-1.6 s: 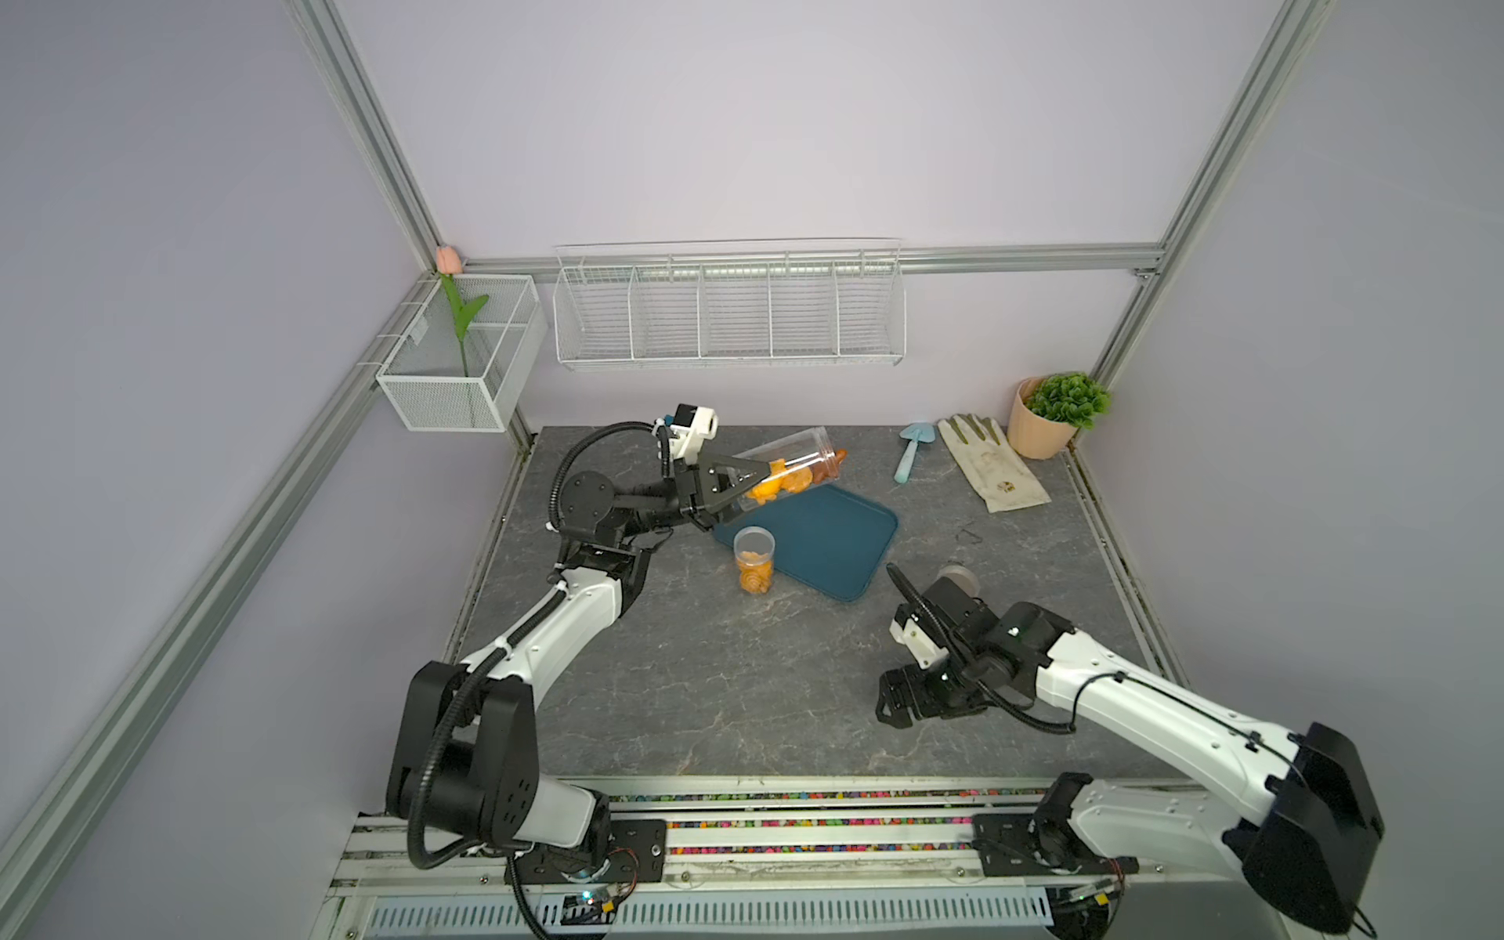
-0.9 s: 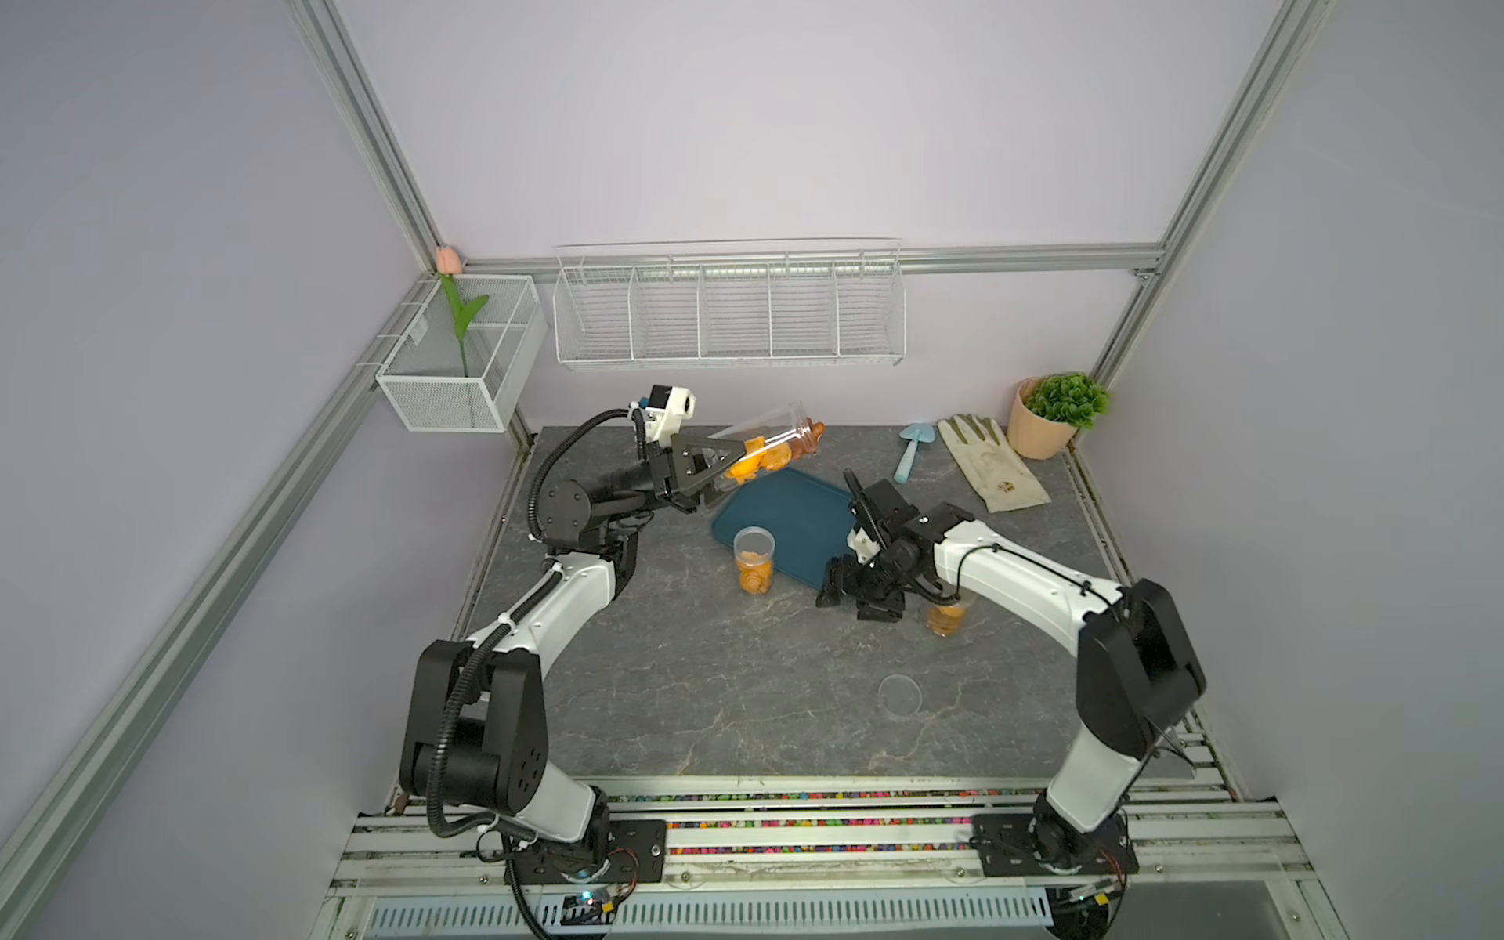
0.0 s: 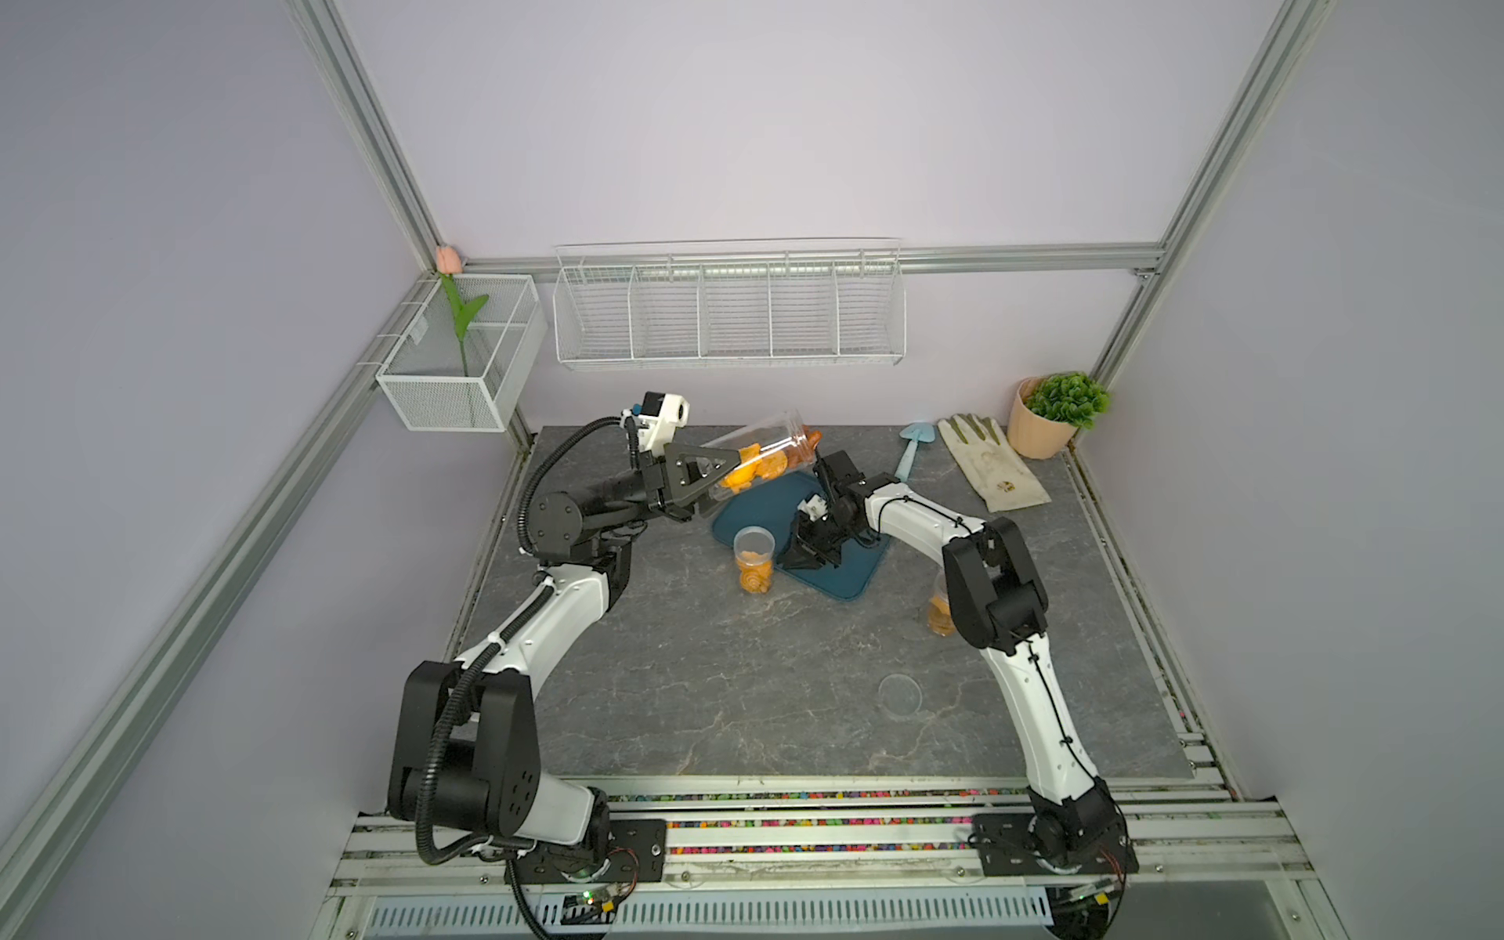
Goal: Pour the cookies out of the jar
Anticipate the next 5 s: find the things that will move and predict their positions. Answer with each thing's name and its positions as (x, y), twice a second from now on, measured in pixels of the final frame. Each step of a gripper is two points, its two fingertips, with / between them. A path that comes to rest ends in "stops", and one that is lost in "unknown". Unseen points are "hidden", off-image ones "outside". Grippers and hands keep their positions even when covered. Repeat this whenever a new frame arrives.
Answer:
clear plastic cookie jar: (761, 454) (761, 455) (761, 456) (762, 466) (763, 479) (764, 494) (764, 519) (763, 532) (762, 542) stops
teal tray: (811, 533) (802, 554) (794, 574) stops
clear jar with orange cookies: (754, 559) (743, 586) (731, 613) stops
brown star cookie: (804, 449) (803, 449) (802, 449) (800, 461) (798, 477) (796, 494) (795, 521) (793, 534) (791, 544) stops
round orange cookie: (773, 465) (773, 465) (773, 465) (772, 476) (772, 490) (771, 505) (771, 529) (771, 541) (771, 551) stops
orange shaped cookie: (752, 456) (752, 458) (752, 460) (753, 472) (754, 487) (754, 503) (754, 528) (754, 541) (753, 551) stops
orange shaped cookie: (738, 477) (739, 477) (740, 477) (741, 487) (742, 500) (743, 515) (743, 538) (743, 550) (743, 559) stops
robot's left gripper: (752, 475)/(740, 463) (753, 479)/(741, 465) (754, 478)/(743, 462) (757, 472)/(747, 456) (753, 482)/(745, 466) (752, 518)/(748, 502) (754, 542)/(751, 525) (755, 557)/(753, 538) (756, 564)/(755, 545) stops
robot's right gripper: (777, 560)/(784, 565) (770, 563)/(775, 566) (771, 614)/(776, 617) (784, 595)/(790, 598) (824, 597)/(830, 599) (852, 598)/(859, 600) (866, 602)/(873, 604) (871, 608)/(877, 611) (869, 616)/(876, 619) stops

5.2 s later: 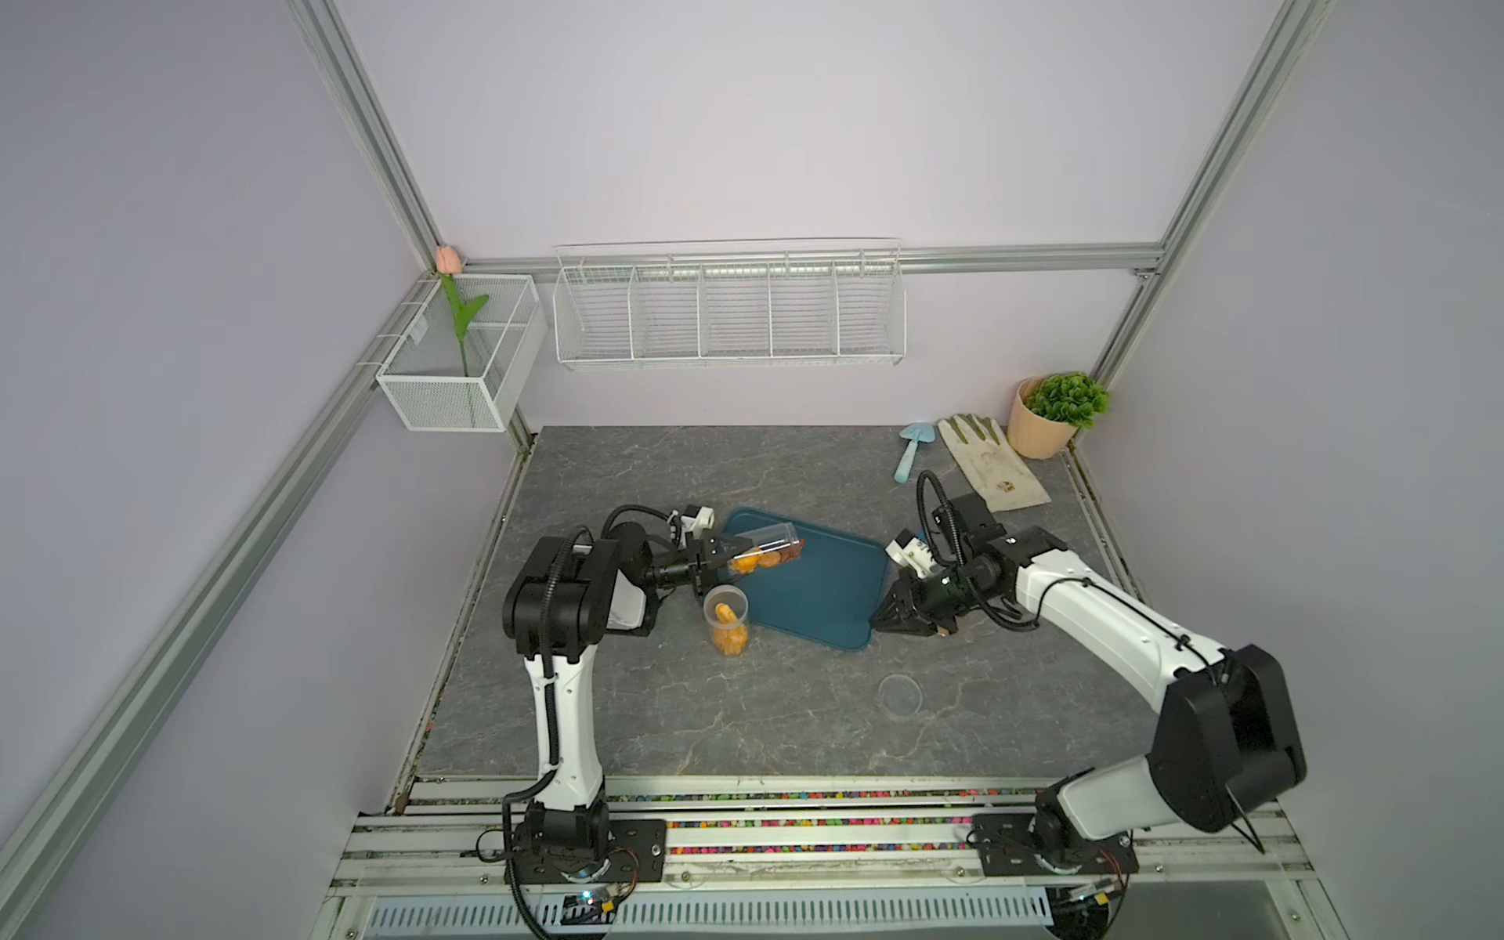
clear plastic cookie jar: (761, 548) (759, 551) (759, 557) (759, 557) (775, 566) (792, 536) (792, 545) (792, 548) (790, 548) (790, 557) (801, 533)
brown star cookie: (787, 550) (787, 554) (785, 562) (785, 562) (799, 573) (820, 540) (820, 552) (820, 555) (818, 552) (815, 557) (832, 540)
round orange cookie: (768, 557) (766, 561) (766, 569) (766, 569) (783, 578) (799, 548) (799, 557) (799, 559) (797, 559) (797, 564) (811, 543)
orange shaped cookie: (752, 559) (750, 563) (750, 571) (750, 571) (766, 578) (780, 552) (778, 559) (778, 562) (775, 562) (780, 566) (794, 533)
orange shaped cookie: (740, 564) (741, 568) (743, 576) (743, 576) (757, 583) (771, 555) (771, 562) (771, 564) (768, 564) (773, 573) (785, 543)
robot's left gripper: (755, 569)/(754, 549) (754, 571)/(753, 550) (754, 581)/(753, 558) (753, 580)/(752, 558) (768, 589)/(768, 566) (784, 559)/(783, 537) (784, 568)/(783, 545) (783, 571)/(782, 548) (782, 570)/(781, 547) (784, 582)/(783, 543) (785, 549)/(781, 508)
robot's right gripper: (870, 624)/(877, 627) (869, 625)/(876, 629) (866, 627)/(873, 630) (866, 627)/(872, 630) (857, 619)/(864, 622) (846, 600)/(858, 605) (826, 537)/(846, 548) (817, 526)/(831, 535) (809, 530)/(812, 534) (806, 536)/(807, 538) (824, 524)/(825, 526)

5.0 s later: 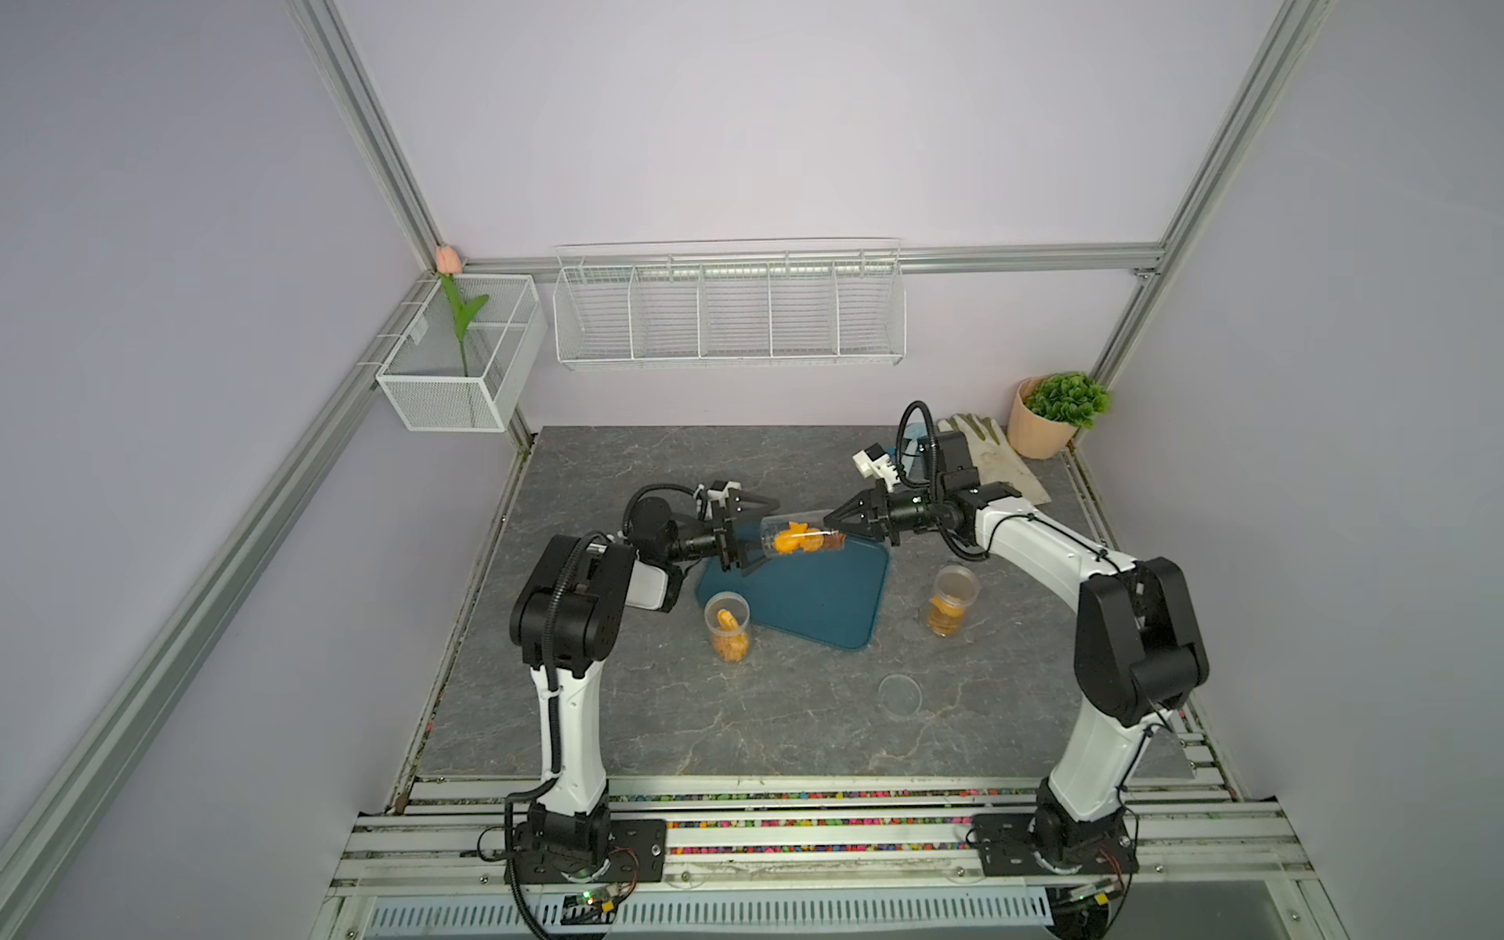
clear plastic cookie jar: (801, 533) (806, 505) (801, 515) (801, 550) (789, 534) (768, 518) (749, 521) (744, 525) (744, 527) stops
brown star cookie: (832, 540) (832, 522) (827, 531) (825, 559) (814, 545) (790, 533) (770, 538) (763, 541) (760, 544) (764, 548) (768, 556)
round orange cookie: (811, 543) (813, 517) (806, 526) (804, 559) (794, 544) (771, 529) (751, 531) (743, 534) (742, 537) stops
orange shaped cookie: (794, 533) (801, 503) (794, 512) (794, 550) (784, 533) (762, 517) (741, 518) (733, 519) (730, 520) (735, 524) (737, 531)
orange shaped cookie: (785, 543) (787, 508) (780, 517) (780, 557) (772, 540) (751, 524) (728, 525) stops
robot's left gripper: (785, 549)/(781, 508) (787, 506)/(780, 460) (772, 523)/(786, 479) (778, 532)/(796, 496) (737, 555)/(759, 520) (740, 553)/(760, 518) (736, 537)/(750, 497) (729, 529)/(742, 493) (727, 523)/(738, 492) (733, 527)/(742, 499) (735, 531)/(745, 504)
robot's right gripper: (824, 524)/(825, 526) (832, 513)/(833, 514) (830, 519)/(831, 520) (814, 542)/(814, 544) (811, 535)/(812, 537) (780, 509)/(780, 511) (770, 519)/(770, 520) (762, 526)/(762, 528) (761, 529)/(761, 534) (764, 528)/(765, 539) (775, 527)/(777, 540)

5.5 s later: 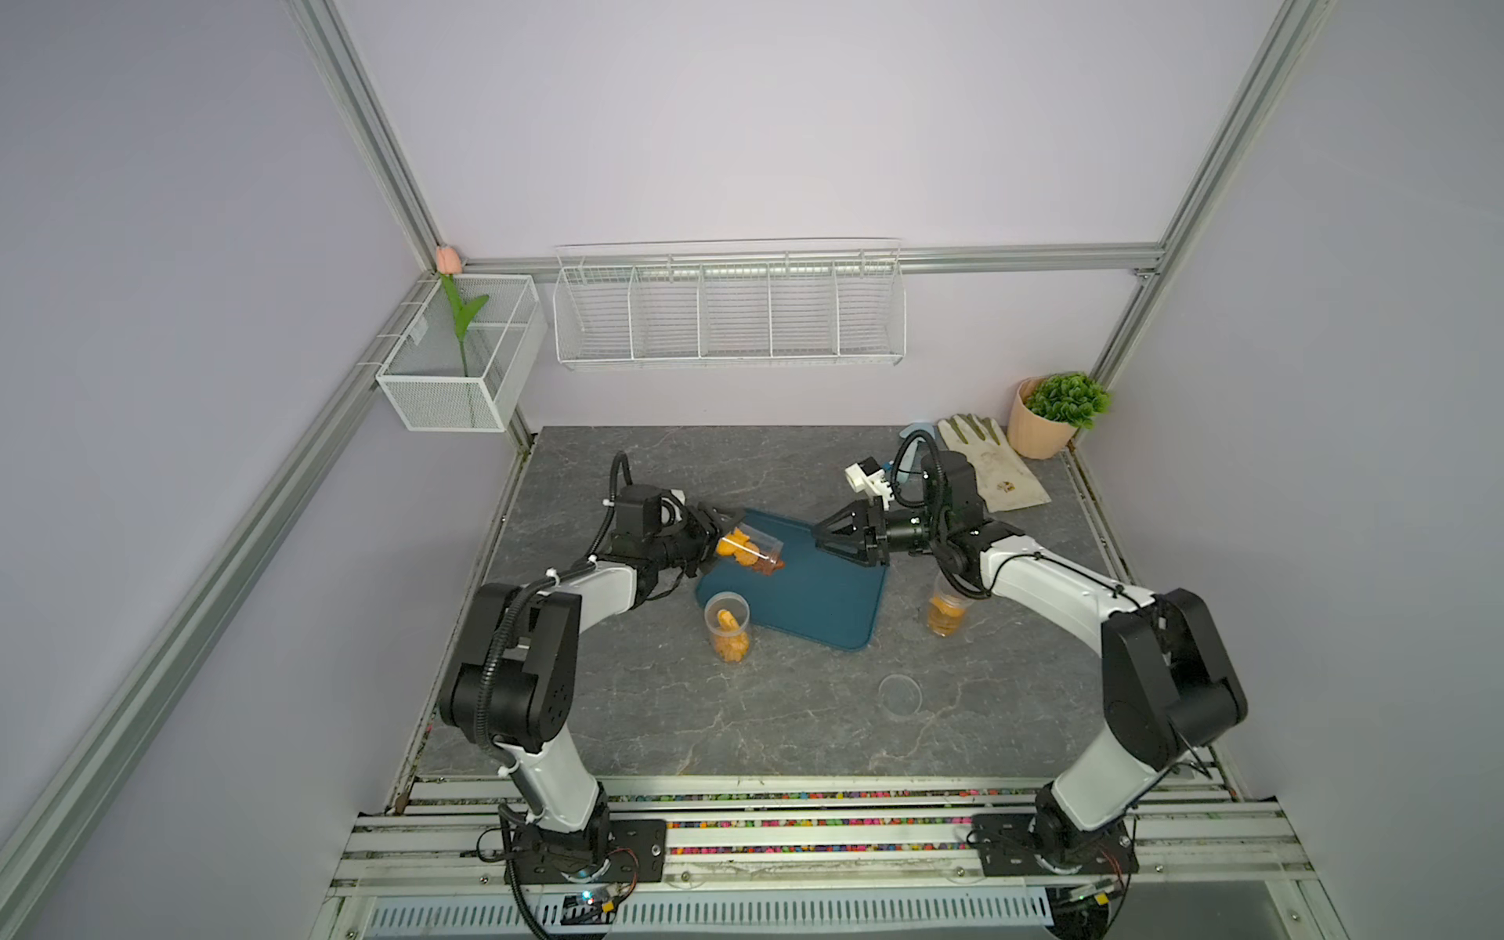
clear plastic cookie jar: (750, 548) (750, 557) (757, 559) (759, 552) (757, 559) (752, 563) (746, 559) (743, 555) (735, 539) (729, 516) (737, 497)
brown star cookie: (766, 564) (761, 576) (790, 595) (794, 592) (797, 592) (797, 592) (797, 592) (807, 592) stops
round orange cookie: (745, 557) (743, 566) (771, 580) (801, 613) stops
orange shaped cookie: (736, 543) (736, 552) (752, 569) (768, 571) (766, 578) (760, 580) (763, 583) (782, 588) (786, 598) stops
orange shaped cookie: (726, 545) (726, 555) (736, 555) (740, 552) (738, 559) (733, 561) (738, 565) (769, 599) (783, 622) stops
robot's left gripper: (733, 542)/(745, 516) (732, 550)/(748, 526) (738, 550)/(756, 527) (743, 548)/(760, 524) (741, 555)/(758, 531) (740, 547)/(758, 523) (727, 552)/(748, 530) (726, 544)/(748, 522) (713, 538)/(733, 515) (711, 504)/(721, 474) (717, 497)/(715, 464)
robot's right gripper: (811, 532)/(815, 544) (823, 566)/(831, 576) (824, 570)/(832, 580) (825, 571)/(833, 581) (826, 572)/(835, 582) (827, 576)/(836, 586) (826, 578)/(835, 587) (825, 580)/(834, 590) (825, 583)/(835, 593) (844, 559)/(868, 575) (840, 521)/(860, 538)

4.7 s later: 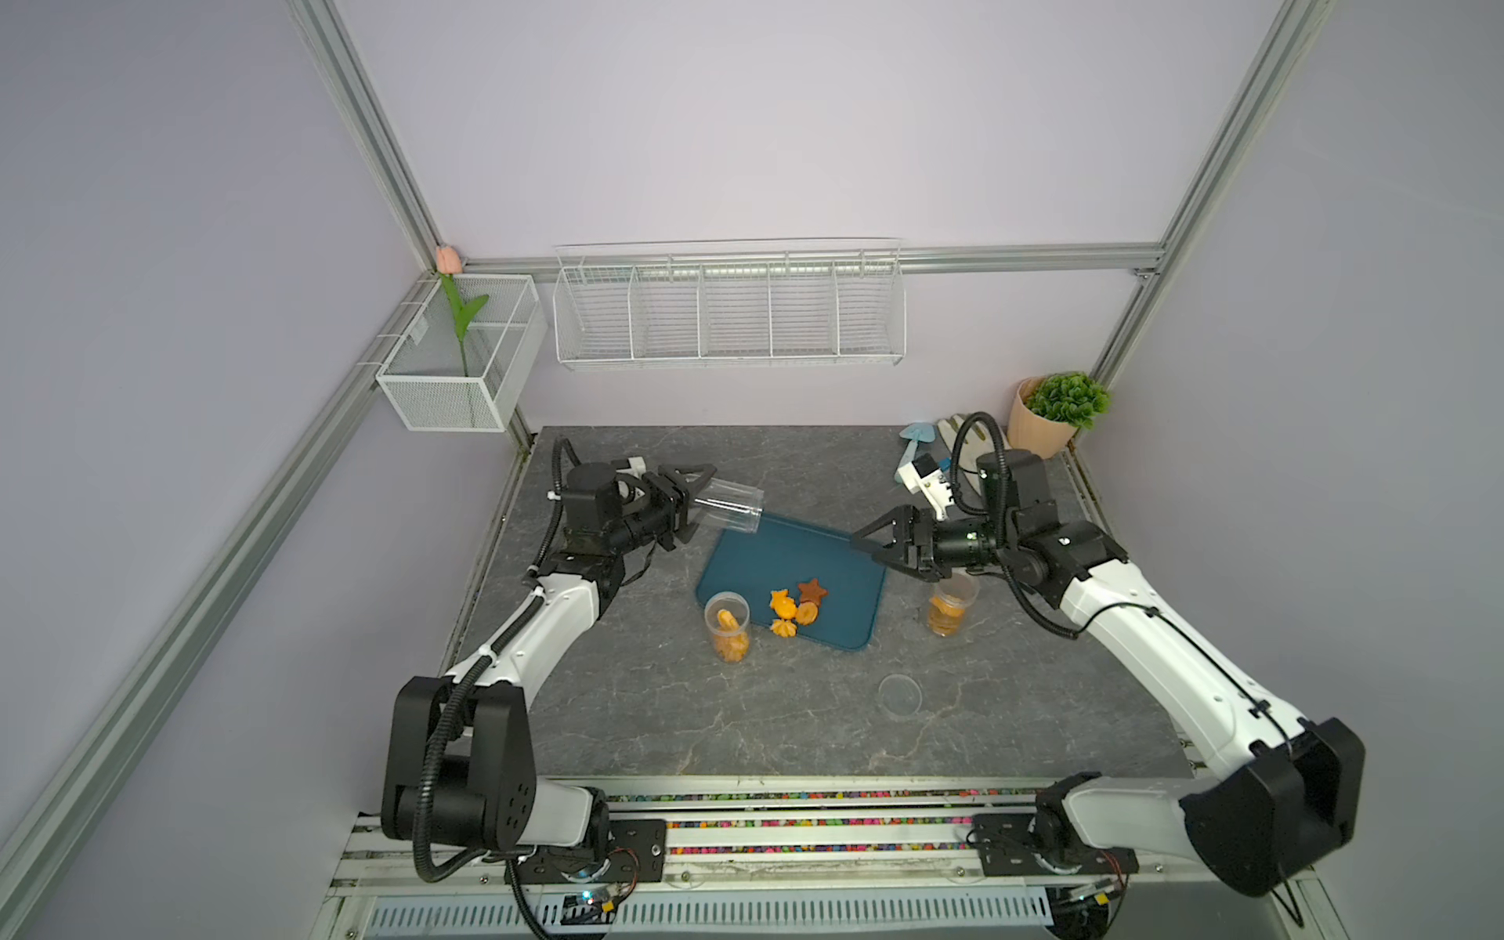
robot's left gripper: (710, 502)/(714, 470) (727, 491)/(722, 458) (732, 492)/(725, 459) (743, 495)/(737, 462) (736, 497)/(730, 463) (738, 512)/(733, 478) (737, 510)/(731, 477) (737, 512)/(731, 479) (737, 514)/(732, 480) (738, 513)/(733, 479) (741, 526)/(733, 472)
robot's right gripper: (850, 542)/(872, 557) (818, 509)/(837, 526) (793, 494)/(811, 513) (778, 497)/(797, 514) (767, 499)/(788, 516) (760, 510)/(789, 529) (750, 505)/(774, 527) stops

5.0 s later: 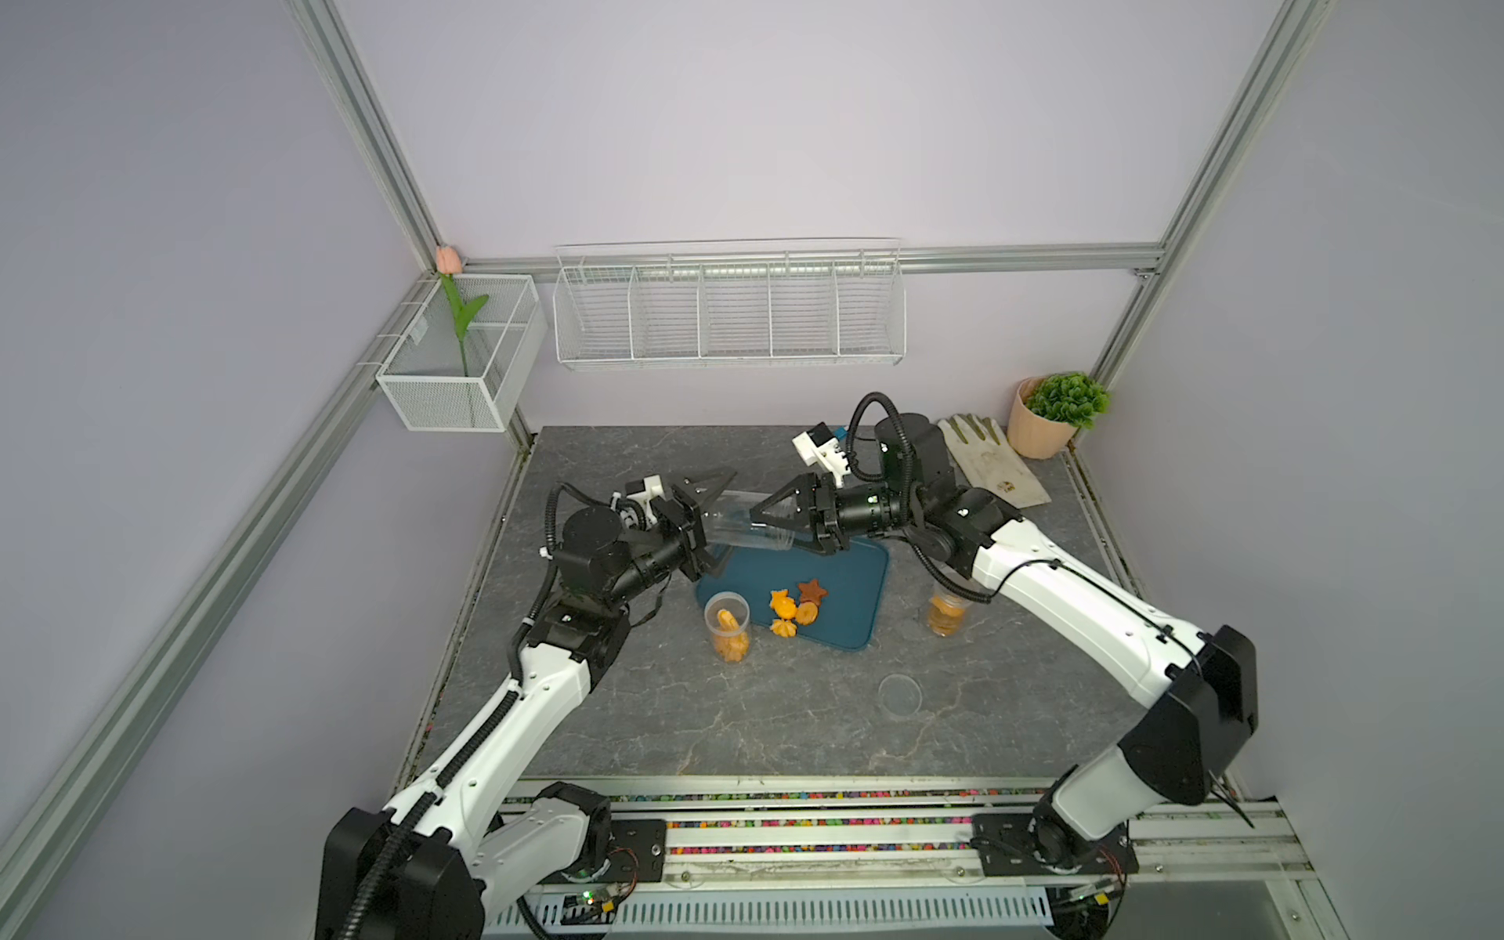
clear plastic cookie jar: (752, 519) (808, 522) (869, 561) (883, 599) (863, 623) (856, 673) (851, 693) stops
robot's left gripper: (741, 526)/(733, 472) (683, 544)/(686, 490) (665, 578)/(692, 530) (651, 596)/(690, 554) stops
robot's right gripper: (751, 515)/(765, 532) (814, 518)/(836, 536) (876, 562)/(911, 568) (892, 601)/(934, 593) (860, 626)/(902, 609) (844, 672)/(885, 646) (842, 708)/(880, 678) (834, 706)/(871, 676) (831, 710)/(869, 680) (827, 714)/(873, 677) (823, 697)/(869, 660)

